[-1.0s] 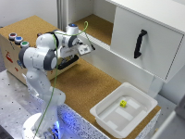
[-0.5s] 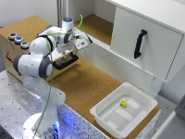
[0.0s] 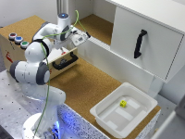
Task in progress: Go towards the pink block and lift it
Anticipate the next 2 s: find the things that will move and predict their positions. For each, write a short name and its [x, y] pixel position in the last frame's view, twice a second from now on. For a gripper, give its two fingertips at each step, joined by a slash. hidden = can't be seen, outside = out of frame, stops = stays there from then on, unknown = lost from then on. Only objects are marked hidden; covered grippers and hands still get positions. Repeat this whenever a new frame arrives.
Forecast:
gripper: [72, 44]/[63, 49] [67, 43]/[59, 48] [65, 44]/[58, 50] [67, 47]/[60, 52] [69, 48]/[62, 53]

